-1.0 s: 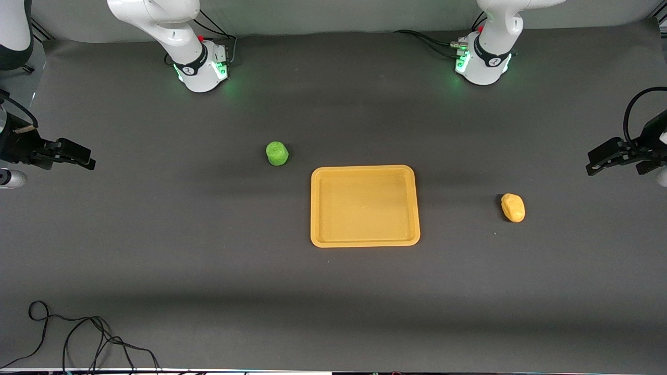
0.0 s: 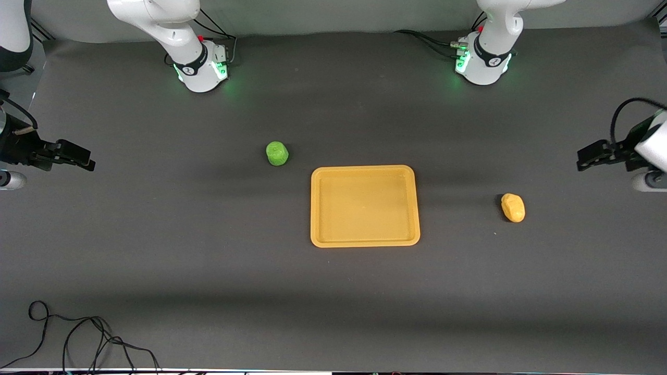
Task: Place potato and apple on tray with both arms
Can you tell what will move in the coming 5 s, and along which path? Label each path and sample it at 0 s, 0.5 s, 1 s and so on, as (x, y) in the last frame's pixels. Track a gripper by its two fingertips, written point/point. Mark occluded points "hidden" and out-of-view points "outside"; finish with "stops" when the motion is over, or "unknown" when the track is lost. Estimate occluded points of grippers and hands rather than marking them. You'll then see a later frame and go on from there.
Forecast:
yellow potato: (513, 207) (513, 207) (513, 207) (515, 212) (518, 221) (481, 227) (417, 214) (403, 210) stops
robot's left gripper: (581, 167)/(626, 167) (541, 187)/(577, 187) (510, 196)/(539, 195) (507, 202)/(529, 200) (511, 210)/(525, 209) (475, 215)/(490, 211) (402, 199)/(416, 193) (394, 199)/(407, 193) (393, 199)/(410, 191) (400, 204)/(426, 192) (470, 197)/(505, 190)
robot's right gripper: (53, 167)/(92, 167) (54, 167)/(93, 167) (103, 162)/(143, 159) (202, 129)/(239, 127) (226, 104)/(260, 103) (235, 115)/(267, 112) (253, 142)/(281, 139) (260, 154)/(287, 152) (262, 158)/(288, 156) (264, 159)/(286, 158) (267, 160)/(284, 160)

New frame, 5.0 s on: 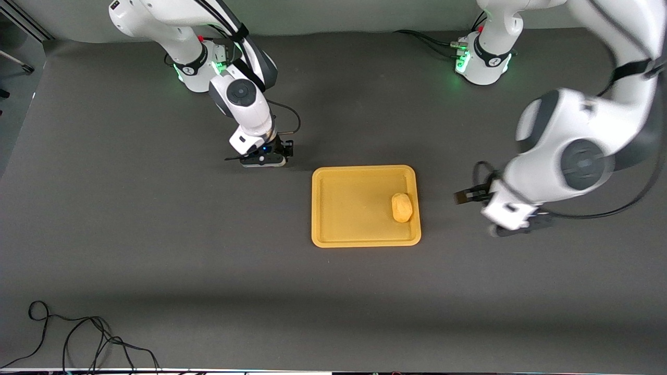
green apple: hidden hidden (240, 136) (274, 178) hidden (356, 206) stops
robot's left gripper: (462, 198)/(496, 190) (565, 167)/(607, 165) (570, 163)/(613, 163) (579, 163)/(622, 163) (570, 162)/(613, 164) (568, 159)/(611, 163) (575, 157)/(618, 161) (572, 156)/(615, 161) (569, 156)/(612, 162) (574, 157)/(617, 162) (575, 157)/(617, 162)
robot's right gripper: (268, 160)/(285, 160) (240, 147)/(260, 147) (226, 141)/(250, 141) (284, 185)/(308, 187) (348, 177)/(370, 178) (348, 203)/(367, 205) (348, 208)/(366, 210) (344, 207)/(372, 210) (313, 180)/(348, 184) (193, 171)/(233, 173) (88, 170)/(126, 168)

